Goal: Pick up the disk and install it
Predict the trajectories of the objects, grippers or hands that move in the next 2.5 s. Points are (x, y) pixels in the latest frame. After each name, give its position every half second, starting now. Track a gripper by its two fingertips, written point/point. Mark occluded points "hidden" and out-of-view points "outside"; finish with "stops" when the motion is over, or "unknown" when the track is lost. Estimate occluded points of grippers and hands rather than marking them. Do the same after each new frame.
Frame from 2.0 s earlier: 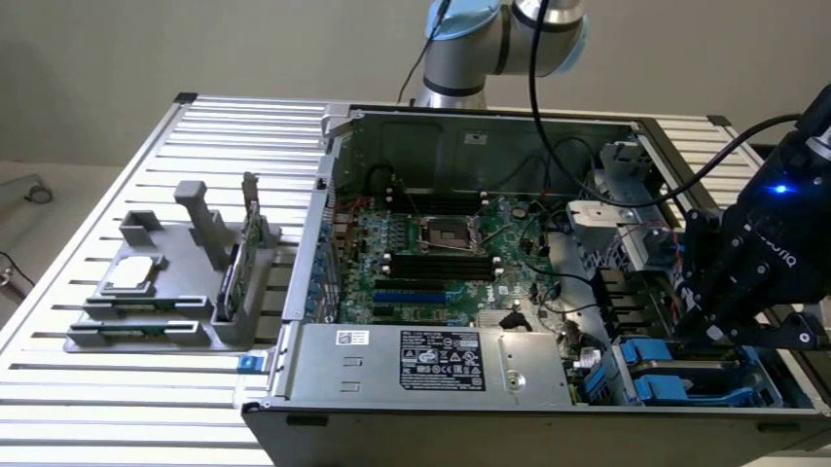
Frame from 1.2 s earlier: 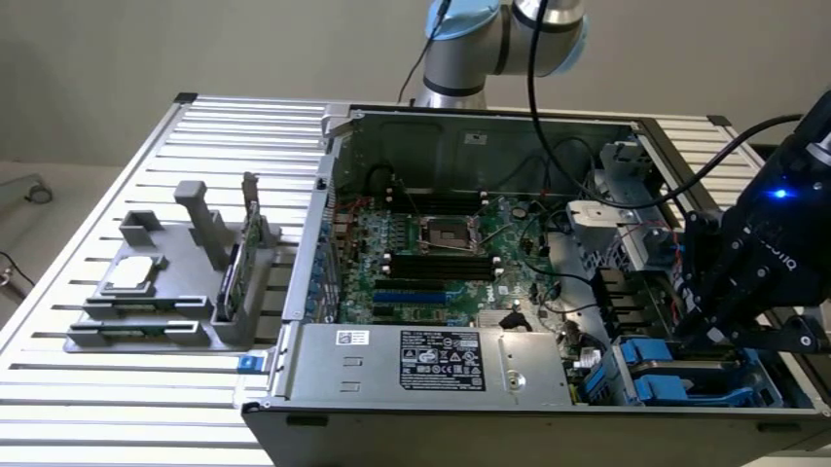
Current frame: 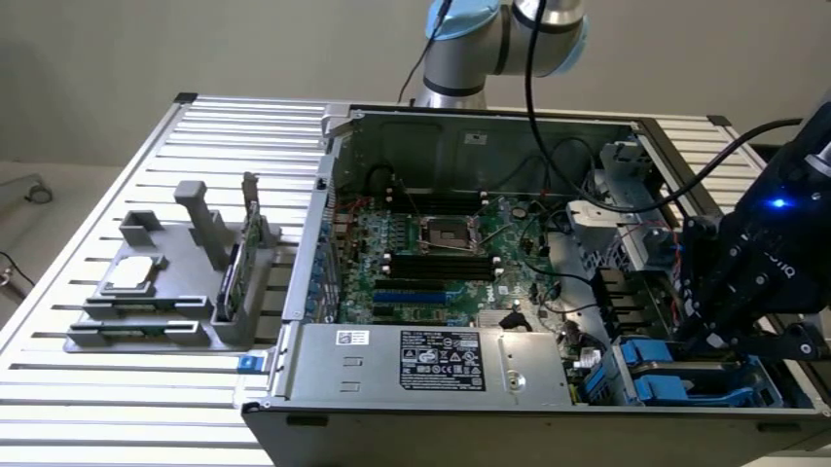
gripper: (686, 352)/(682, 346) (683, 354)/(679, 347) (692, 357)/(678, 337) (705, 354)/(680, 320) (689, 352)/(665, 317) (670, 348)/(649, 316)

